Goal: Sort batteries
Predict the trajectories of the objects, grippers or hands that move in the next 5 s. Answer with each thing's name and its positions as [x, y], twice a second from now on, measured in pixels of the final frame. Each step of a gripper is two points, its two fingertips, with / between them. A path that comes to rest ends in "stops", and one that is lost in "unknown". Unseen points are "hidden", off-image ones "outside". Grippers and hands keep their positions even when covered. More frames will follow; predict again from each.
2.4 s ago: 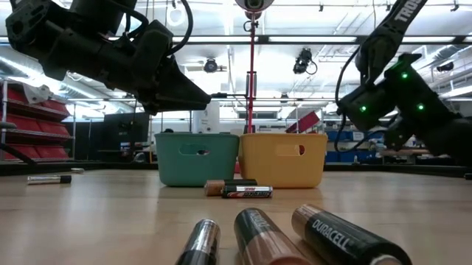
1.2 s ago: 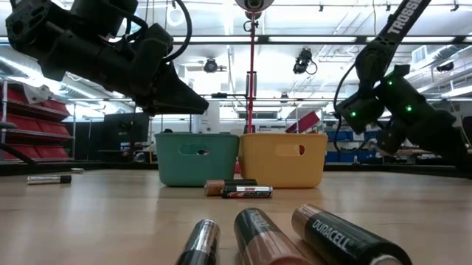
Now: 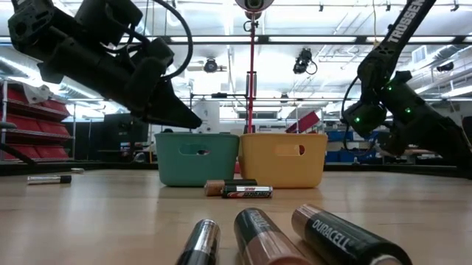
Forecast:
robot's left gripper: [197, 126]/[201, 123] [202, 117]/[206, 112] [202, 117]/[206, 113] [203, 114]/[207, 110] [204, 111]/[209, 106] [209, 99]/[214, 93] [209, 98]/[214, 93] [208, 99]/[211, 97] [208, 97]/[211, 94] [208, 93]/[211, 89] [208, 78]/[210, 73]
robot's right gripper: outside outside outside outside [447, 180]/[447, 180] [311, 135]/[312, 136] [283, 136]/[287, 141] [319, 100]/[320, 111] outside outside outside

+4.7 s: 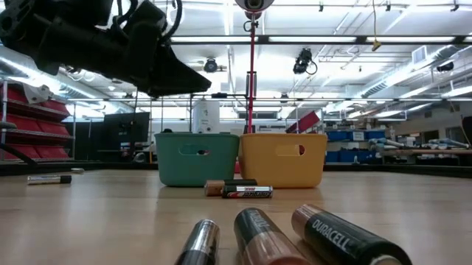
green plastic basket: [197, 160] [197, 160] [197, 160] [197, 160] [191, 158] [165, 154] [153, 160] [156, 155] [156, 159] [156, 159] [169, 159]
silver and black battery: hidden hidden hidden hidden [412, 201] [274, 200] [162, 200] [73, 199] [16, 197] hidden hidden
robot's left gripper: [207, 88]/[211, 83] [206, 78]/[209, 74] [206, 79]/[209, 74] [205, 80]/[209, 74] [202, 90]/[196, 81] [111, 132]/[95, 132] [105, 130]/[91, 128] [160, 137]/[153, 137] [182, 110]/[178, 108] [99, 122]/[95, 126] [138, 153]/[136, 157]
robot's right gripper: outside outside outside outside [420, 145]/[404, 139] [334, 122]/[335, 122] [332, 121]/[333, 120] [331, 121]/[331, 120] [331, 123]/[332, 122] [353, 153]/[360, 149] [318, 159]/[326, 159]

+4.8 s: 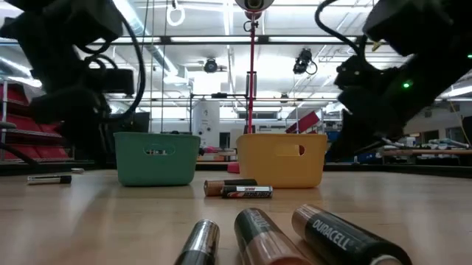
green plastic basket: [156, 159] [187, 160] [201, 160] stops
small metallic battery: [77, 171] [77, 171] [77, 171] [77, 171] [77, 171] [77, 171] [77, 171] [77, 171] [77, 171] [86, 171] [95, 168]
robot's left gripper: [112, 160]/[109, 164] [162, 145]/[162, 146] [166, 152]/[165, 150] [122, 144]/[121, 147] [100, 142]/[114, 145] [98, 143]/[117, 142] [80, 150]/[100, 148] [66, 167]/[87, 168] [69, 170]/[88, 171] [85, 171]/[87, 171] [96, 167]/[99, 168]
robot's right gripper: [326, 160]/[333, 160] [316, 159]/[323, 159] [309, 152]/[316, 154] [306, 142]/[314, 142] [290, 126]/[298, 127] [291, 127]/[298, 128] [299, 137]/[305, 137] [301, 141]/[307, 140] stops

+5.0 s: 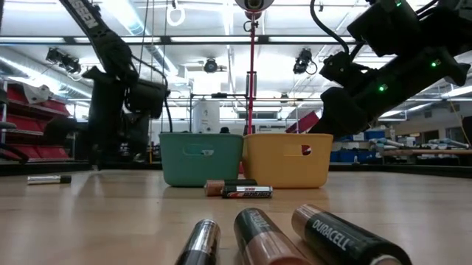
small metallic battery: [95, 168] [153, 131] [211, 94] [246, 71] hidden hidden hidden hidden hidden hidden hidden
robot's left gripper: [96, 167]/[99, 168] [130, 145]/[133, 144] [218, 73]/[220, 71] [257, 80]/[259, 78] [272, 93]/[280, 84] [246, 49]/[253, 35] [164, 89]/[170, 80] [109, 120]/[113, 118] [58, 167]/[61, 167] [51, 182]/[51, 184] [56, 183]/[56, 184]
robot's right gripper: [302, 142]/[306, 141] [303, 144]/[306, 143] [304, 146]/[308, 145] [307, 148]/[311, 145] [307, 147]/[310, 144] [307, 147]/[310, 144] [301, 141]/[304, 138] [286, 115]/[289, 114] [286, 113]/[288, 112] [286, 113]/[288, 112] [287, 116]/[290, 116]

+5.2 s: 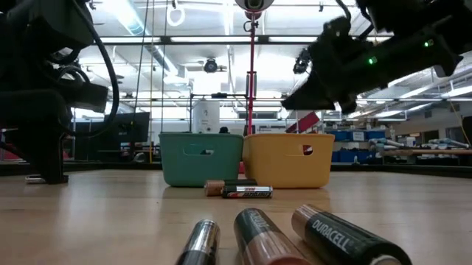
silver and black battery: [46, 179] [46, 179] [46, 179] [47, 179] [48, 179] [74, 164] [150, 105] [222, 77] [266, 106] hidden hidden
robot's left gripper: [62, 182]/[60, 184] [61, 187]/[58, 190] [62, 186]/[59, 190] [61, 187]/[59, 189] [62, 187]/[61, 188] [94, 161]/[93, 162] [169, 102]/[169, 102] [234, 71]/[235, 69] [278, 92]/[279, 90] [293, 109]/[297, 104] [285, 90]/[288, 82]
robot's right gripper: [282, 104]/[285, 106] [272, 67]/[275, 72] [272, 78]/[275, 82] [272, 75]/[276, 80] [287, 53]/[291, 58] [321, 27]/[323, 34] [341, 66]/[343, 71] [332, 93]/[335, 97] [330, 111]/[333, 116] [331, 113]/[334, 118] [336, 115]/[339, 120]

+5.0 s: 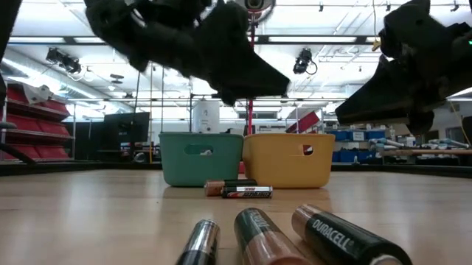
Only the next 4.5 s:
green plastic basket: [201, 160] [201, 160] [201, 160] [201, 160] [201, 160] [201, 160] [204, 160] [207, 160] [208, 160] [213, 160]
robot's left gripper: [285, 90]/[288, 82] [210, 55]/[201, 46] [105, 125]/[87, 123] [88, 151]/[82, 151] [153, 104]/[139, 91] [194, 148]/[190, 144] [213, 176]/[211, 180] [208, 188]/[210, 192] [209, 190]/[208, 195] [214, 193]/[211, 199]
robot's right gripper: [336, 115]/[339, 120] [354, 106]/[350, 112] [387, 44]/[375, 54] [329, 72]/[325, 78] [323, 74]/[319, 80] [324, 71]/[320, 78] [324, 71]/[320, 78] [329, 68]/[325, 76] stops

